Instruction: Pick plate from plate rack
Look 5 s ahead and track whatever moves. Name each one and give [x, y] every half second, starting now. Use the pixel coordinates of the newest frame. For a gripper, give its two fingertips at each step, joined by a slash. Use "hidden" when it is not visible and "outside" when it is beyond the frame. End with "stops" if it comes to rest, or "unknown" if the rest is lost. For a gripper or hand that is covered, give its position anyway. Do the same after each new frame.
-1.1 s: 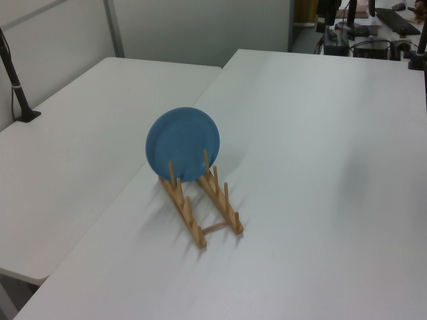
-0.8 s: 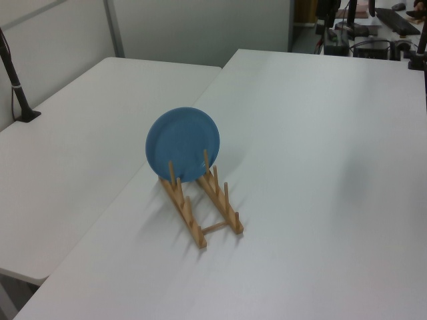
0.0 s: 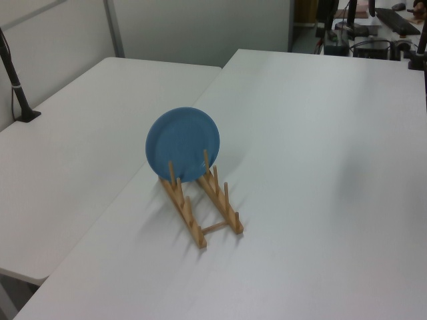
blue plate: [183, 145] [183, 145] [183, 145] [183, 145] [183, 145] [183, 145] [183, 145] [178, 145] [165, 144] [175, 146] [175, 146]
wooden plate rack: [193, 189] [193, 189] [193, 189] [193, 189] [193, 189] [193, 189] [193, 189] [191, 189] [181, 191] stops
gripper: [327, 31]/[320, 38] [296, 36]/[292, 46] [247, 58]/[232, 67] [224, 92]/[206, 105] [211, 105]/[194, 118] [201, 108]/[188, 117] [198, 108]/[188, 115] [195, 110]/[188, 115] [191, 105]/[189, 107] [193, 101]/[187, 105] [197, 109]/[185, 119]

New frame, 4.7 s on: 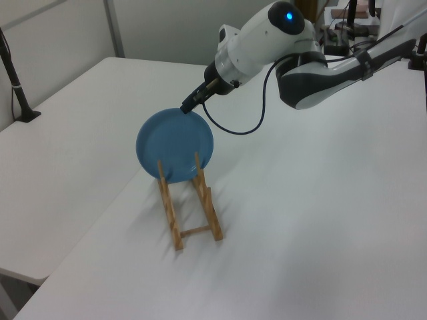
blue plate: [175, 146] [175, 146] [165, 132] [175, 112] [228, 102] [290, 112] [308, 130] [309, 142] [305, 143] [304, 144] [307, 145]
wooden plate rack: [181, 191] [181, 191] [172, 192] [168, 192] stops
gripper: [197, 100]/[184, 109] [194, 113]/[188, 118] [191, 114]/[189, 115] [198, 86]/[197, 87] [244, 82]/[243, 83] [297, 86]/[297, 86] [312, 107]/[312, 108] [311, 120]/[311, 121] [312, 111]/[313, 118] [309, 81]/[299, 87] [321, 39]/[306, 44]

